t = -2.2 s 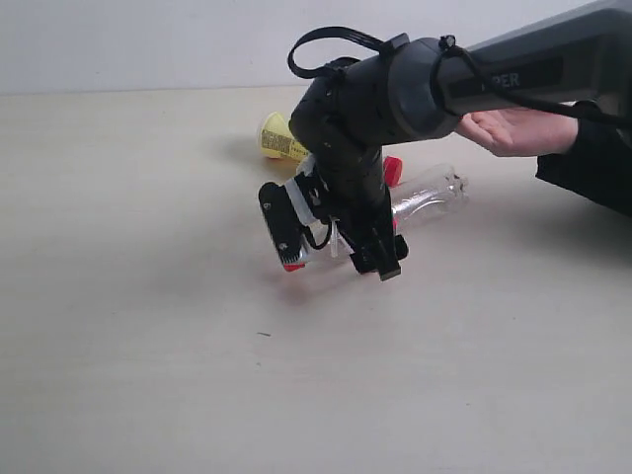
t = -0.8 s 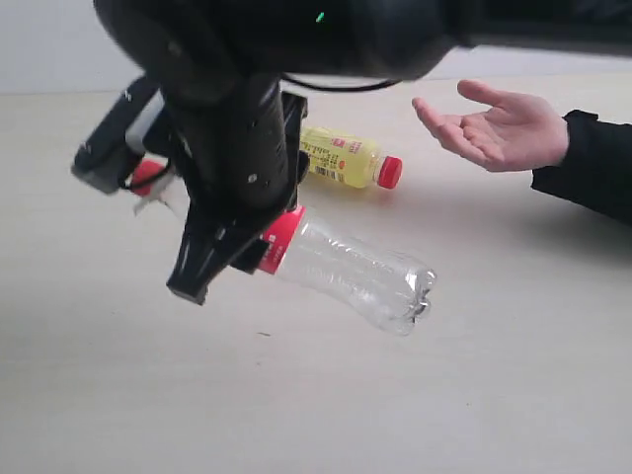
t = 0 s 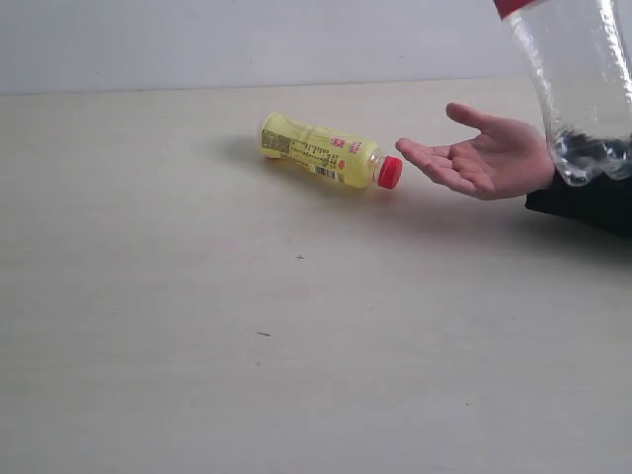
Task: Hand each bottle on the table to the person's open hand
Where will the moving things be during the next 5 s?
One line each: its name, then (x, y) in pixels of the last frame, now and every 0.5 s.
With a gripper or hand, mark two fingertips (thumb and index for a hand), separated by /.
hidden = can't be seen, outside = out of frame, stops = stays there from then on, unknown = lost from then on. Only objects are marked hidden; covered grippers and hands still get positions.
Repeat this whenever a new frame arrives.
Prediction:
clear cola bottle with red label: (567, 61) (532, 135) (508, 139) (484, 143) (468, 140) (487, 112) (507, 84) hidden hidden hidden hidden
person's hand: (448, 109)/(399, 142) (451, 109)/(402, 140) (457, 112)/(405, 137) (463, 114)/(408, 134) (472, 112)/(413, 127) (492, 90)/(428, 98) (512, 67)/(442, 69) outside outside outside outside
robot's right gripper: outside (468, 123)/(521, 112) (424, 119)/(468, 110) (424, 131)/(468, 122) (414, 117)/(475, 104) (418, 13)/(463, 5) outside outside outside stops

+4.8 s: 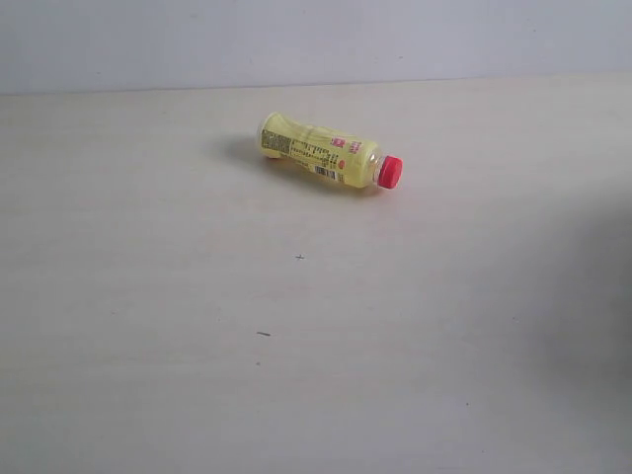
person's hand: outside outside outside outside (457, 106)/(387, 162) (456, 115)/(385, 167) (453, 122)/(384, 170) (452, 125)/(383, 173) stops
robot's left gripper: outside outside outside outside outside outside (23, 117)/(23, 118) (288, 108)/(288, 109) (345, 89)/(318, 144) (351, 108)/(326, 164) (354, 110)/(327, 172)

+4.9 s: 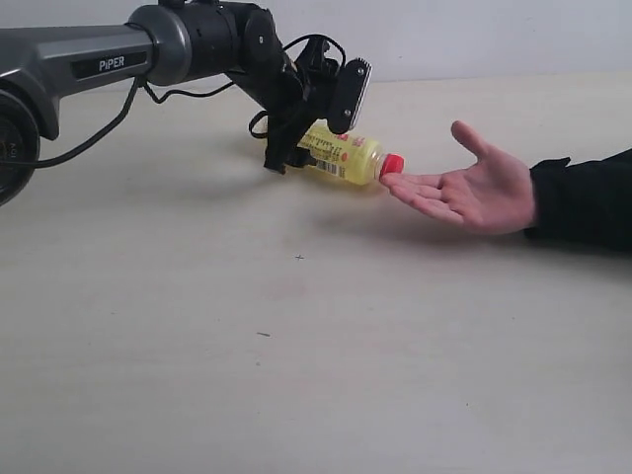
yellow bottle with red cap: (331, 150) (339, 144) (342, 143) (342, 144) (342, 144) (345, 134) (349, 115) (353, 95) (340, 107) (339, 132) (411, 172)
robot's left gripper: (354, 109)/(328, 168) (354, 113)/(325, 174) (358, 108)/(331, 169) (359, 108)/(331, 170) (353, 121)/(334, 162) (354, 118)/(335, 160) (353, 108)/(335, 151) (362, 64)/(340, 112) (335, 86)/(310, 132) (336, 101)/(304, 148) (424, 127)/(379, 177)

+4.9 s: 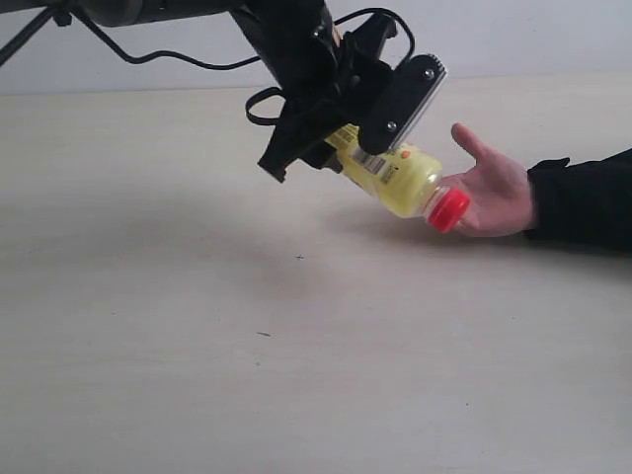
yellow bottle with red cap: (389, 172) (498, 175) (499, 196) (499, 213) (499, 210) (498, 207) hidden hidden hidden hidden hidden
person's hand: (455, 126)/(387, 178) (455, 127)/(388, 177) (466, 132)/(389, 179) (477, 138)/(393, 182) (490, 144)/(408, 187) (489, 143)/(411, 188) outside outside outside outside outside
robot's left gripper: (396, 127)/(353, 175) (510, 119)/(460, 173) (529, 147)/(479, 191) (518, 168)/(470, 209) (518, 164)/(467, 213) (527, 124)/(470, 188) (517, 88)/(476, 154) (428, 47)/(428, 48) (204, 94)/(205, 95) outside outside

